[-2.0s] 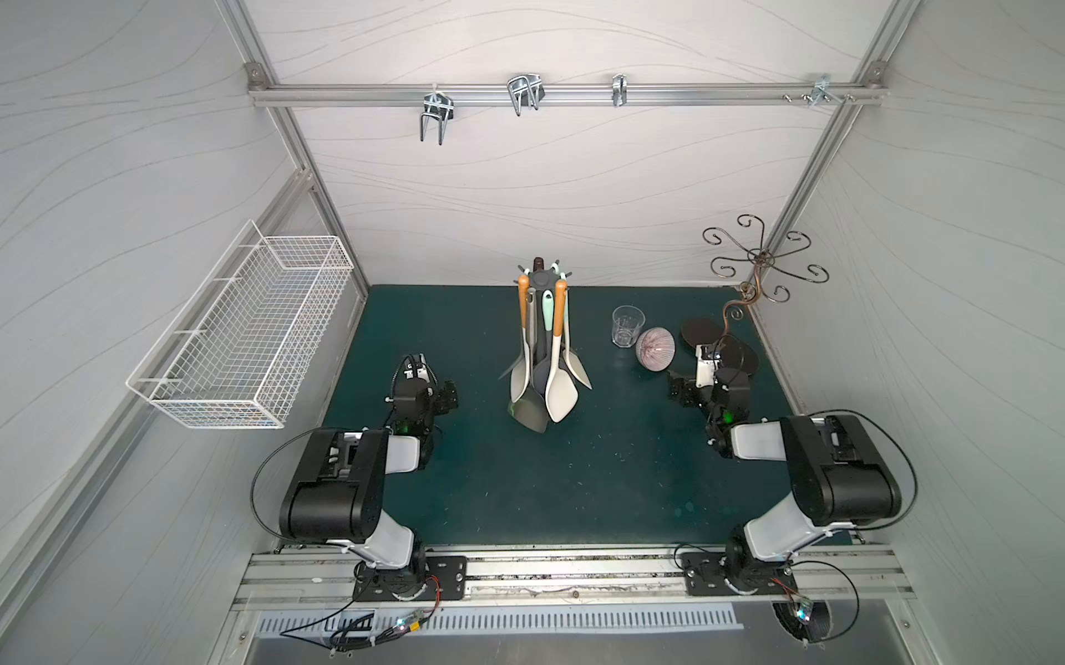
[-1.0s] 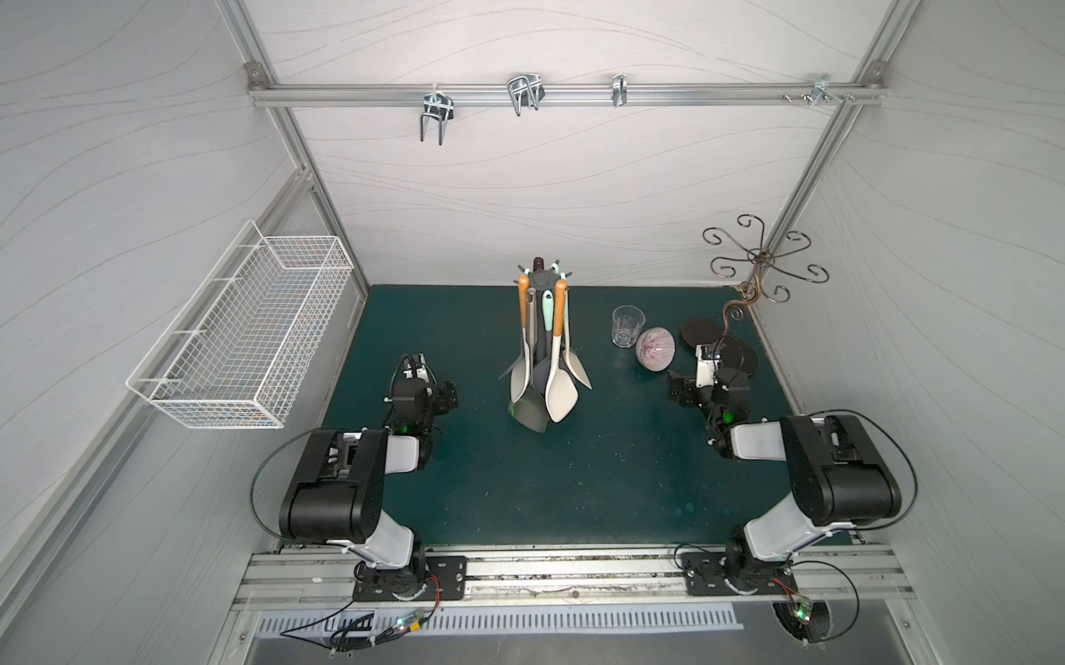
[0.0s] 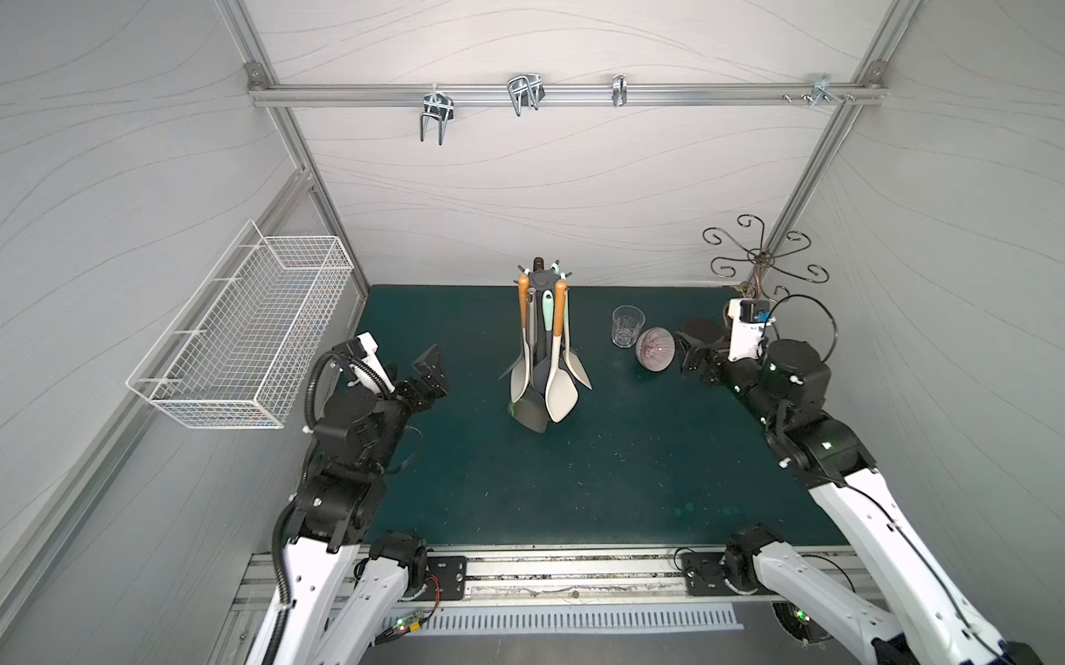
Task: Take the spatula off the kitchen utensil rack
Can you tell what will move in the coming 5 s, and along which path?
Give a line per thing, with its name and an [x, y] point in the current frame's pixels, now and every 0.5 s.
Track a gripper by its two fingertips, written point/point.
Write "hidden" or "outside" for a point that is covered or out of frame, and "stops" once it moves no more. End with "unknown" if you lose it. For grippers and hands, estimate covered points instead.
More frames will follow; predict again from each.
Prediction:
left gripper: [419, 356]/[438, 344] [433, 374]/[454, 366] [493, 384]/[509, 376] [514, 395]/[527, 391] stops
right gripper: [676, 332]/[691, 336] [659, 346]/[674, 352] [612, 339]/[629, 329] [591, 327]/[595, 313] [572, 323]/[575, 308] [565, 323]/[570, 309] [564, 323]/[569, 311] [564, 322]/[569, 311] [564, 321]/[568, 315] [565, 326]/[569, 320] [571, 328]/[574, 323]

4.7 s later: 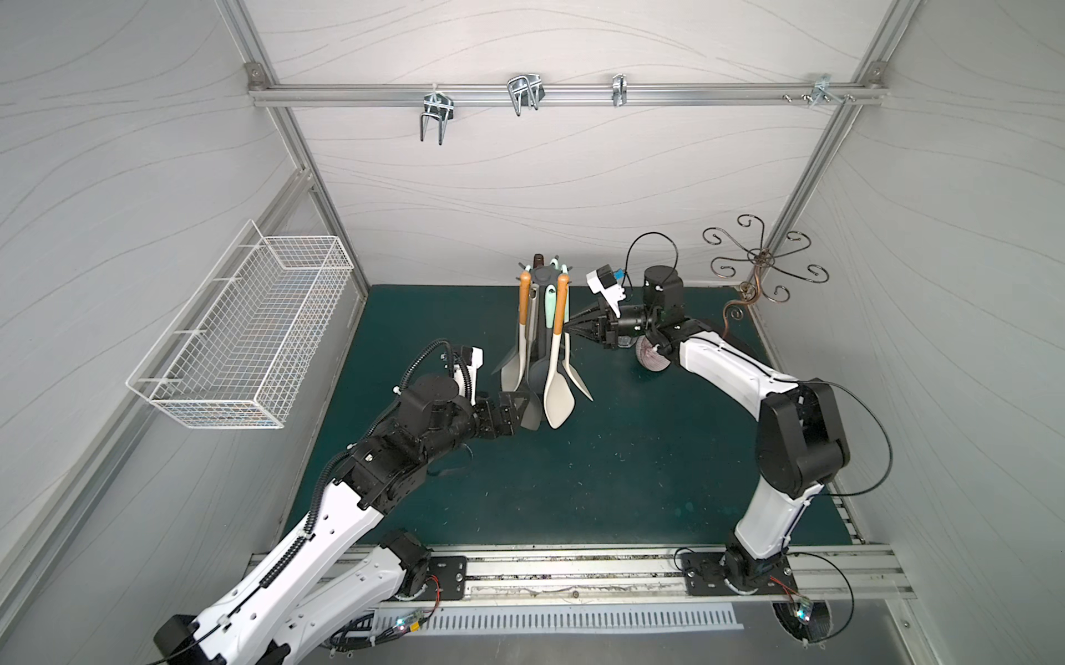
cream spatula with mint handle: [572, 346] [585, 346] [597, 345] [607, 342] [618, 336] [619, 332] [601, 333] [596, 332] [603, 331] [610, 330] [616, 326]
right gripper: [566, 328]/[569, 323] [574, 328]/[577, 323] [582, 327]/[585, 322] [589, 326]/[592, 321] [595, 321]/[599, 316] [596, 320]/[600, 315] [585, 323]/[589, 318] [583, 323]/[586, 318] [589, 320]/[592, 315] [595, 318]/[599, 313] [602, 309]/[607, 306]

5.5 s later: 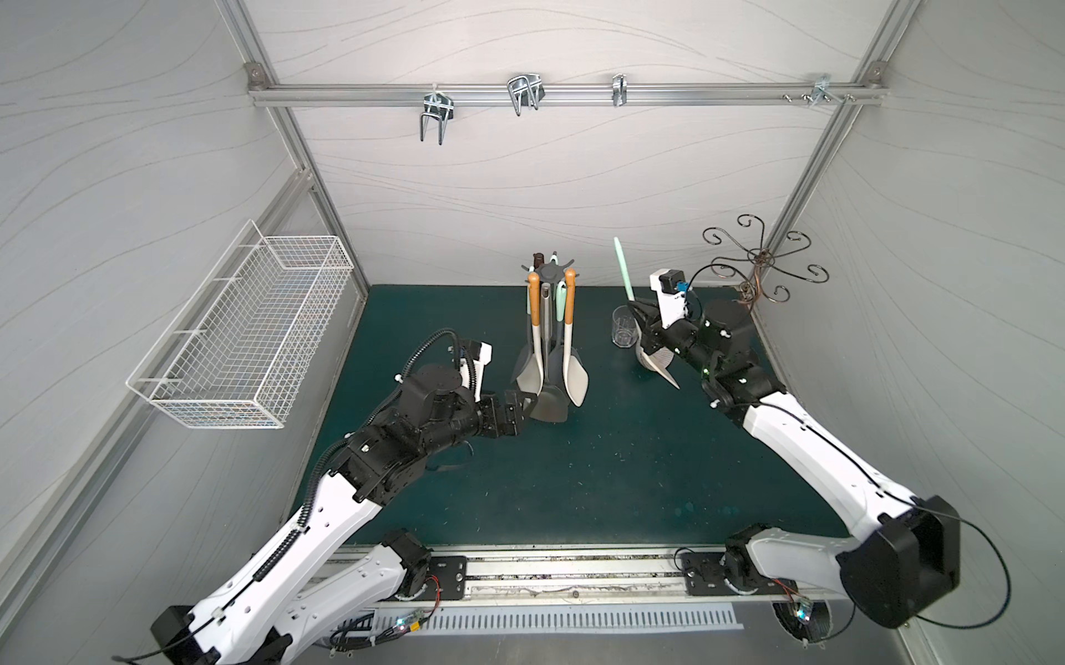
cream spatula with mint handle: [642, 326] [689, 377] [721, 412] [733, 423] stops
left gripper: [526, 394]/[538, 397] [564, 427]/[574, 432] [561, 429]/[572, 434] [557, 432]/[569, 436] [558, 432]/[570, 435] [561, 429]/[572, 434] [553, 429]/[566, 433] [517, 429]/[531, 429] [470, 441]/[489, 437] [479, 438]/[495, 436] [506, 418]/[521, 414]
right gripper: [629, 306]/[636, 303] [671, 347]/[677, 344] [696, 376]/[704, 372] [697, 385]/[706, 382] [697, 386]/[706, 383] [696, 381]/[707, 378] [692, 373]/[711, 370] [677, 358]/[695, 355] [662, 373]/[677, 373] [664, 382]/[679, 397] [635, 370]/[650, 377]

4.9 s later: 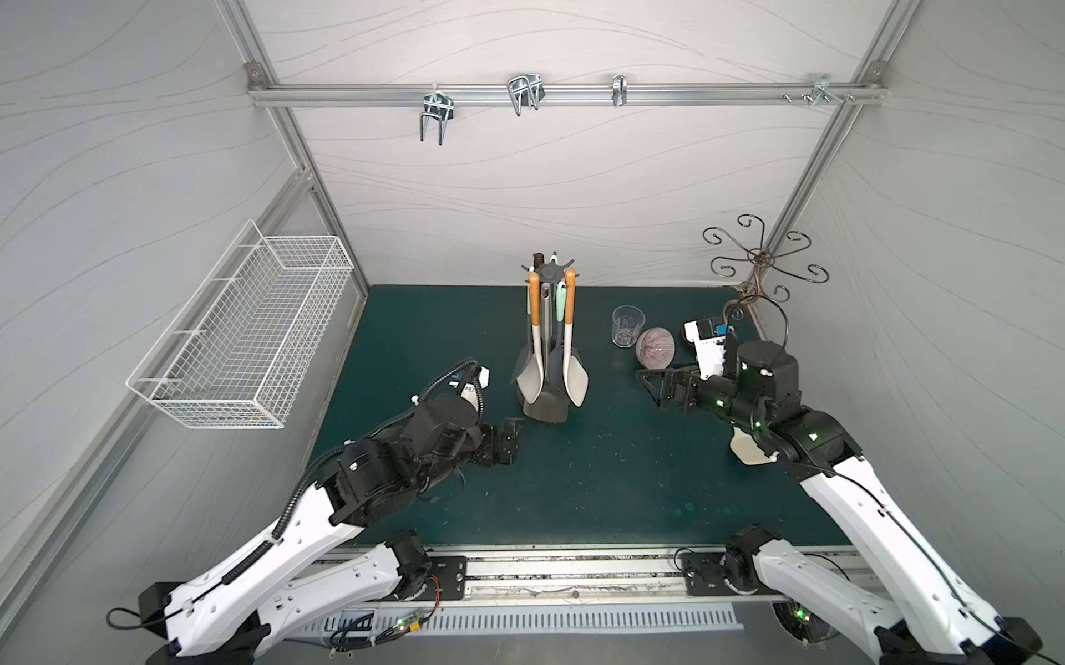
cream spatula with wooden handle: [572, 347] [572, 347] [572, 347] [572, 347] [572, 347] [572, 347] [573, 348] [574, 351] [591, 356] [623, 368] [663, 390]
left gripper: [508, 422]/[522, 419] [504, 390]/[519, 389] [517, 373]/[531, 374] [517, 361]/[531, 362] [521, 365]/[535, 366] [525, 367]/[538, 369] [526, 367]/[539, 369] [526, 367]/[539, 369] [535, 374]/[548, 376] [559, 392]/[571, 395] [579, 407]/[591, 411]
right gripper: [636, 372]/[651, 381] [627, 358]/[641, 352] [605, 345]/[618, 331] [582, 327]/[594, 312] [571, 322]/[583, 307] [562, 318]/[574, 306] [563, 316]/[571, 310] [566, 316]/[572, 311] [583, 320]/[589, 315] [613, 330]/[620, 325] [654, 344]/[663, 341]

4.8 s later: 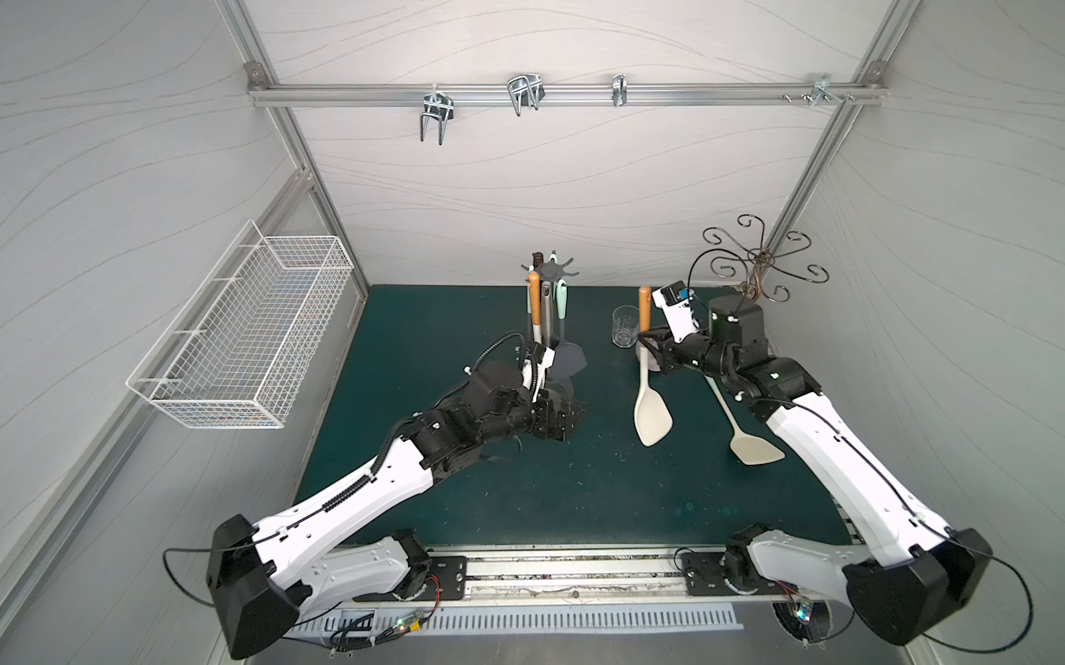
cream spatula with wooden handle: [649, 379] [684, 405] [694, 418] [700, 426] stops
left gripper: [576, 404]/[587, 407] [584, 412]/[596, 417] [587, 415]/[598, 420] [587, 416]/[599, 421] [588, 416]/[599, 421] [589, 416]/[600, 421] [589, 416]/[601, 421] [587, 416]/[599, 419] [584, 412]/[596, 416] [564, 414]/[576, 417] [519, 421]/[532, 421]
right gripper: [639, 337]/[647, 334] [676, 353]/[686, 351] [684, 361]/[694, 359] [682, 369]/[692, 367] [679, 376]/[689, 374] [680, 378]/[690, 376] [681, 379]/[691, 377] [677, 374]/[692, 371] [677, 369]/[694, 366] [694, 354]/[709, 351] [669, 367]/[684, 361]

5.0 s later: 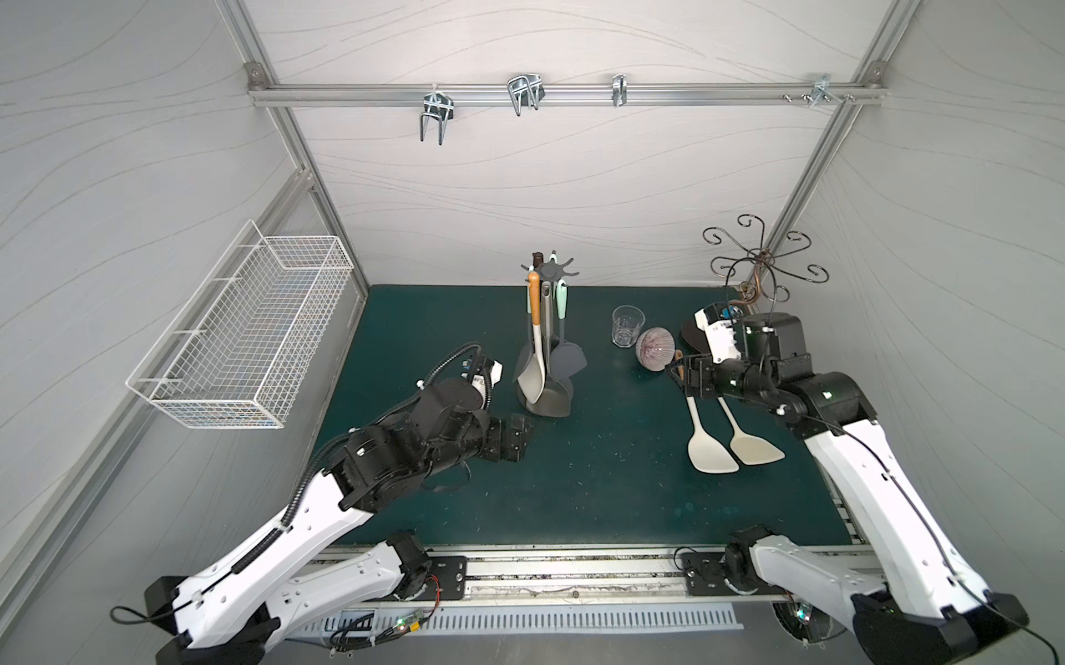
left gripper: [519, 421]/[532, 421] [478, 441]/[496, 437] [513, 422]/[527, 421] [517, 394]/[531, 392] [503, 364]/[517, 364] [489, 357]/[506, 357] [482, 350]/[500, 353] [480, 346]/[499, 351] [483, 346]/[501, 352] [484, 349]/[502, 353] [484, 356]/[501, 358]
right gripper: [669, 367]/[684, 361] [656, 394]/[672, 404] [636, 377]/[657, 364] [616, 361]/[636, 349] [581, 352]/[601, 332] [567, 341]/[587, 319] [564, 336]/[586, 320] [557, 332]/[579, 320] [551, 327]/[570, 318] stops

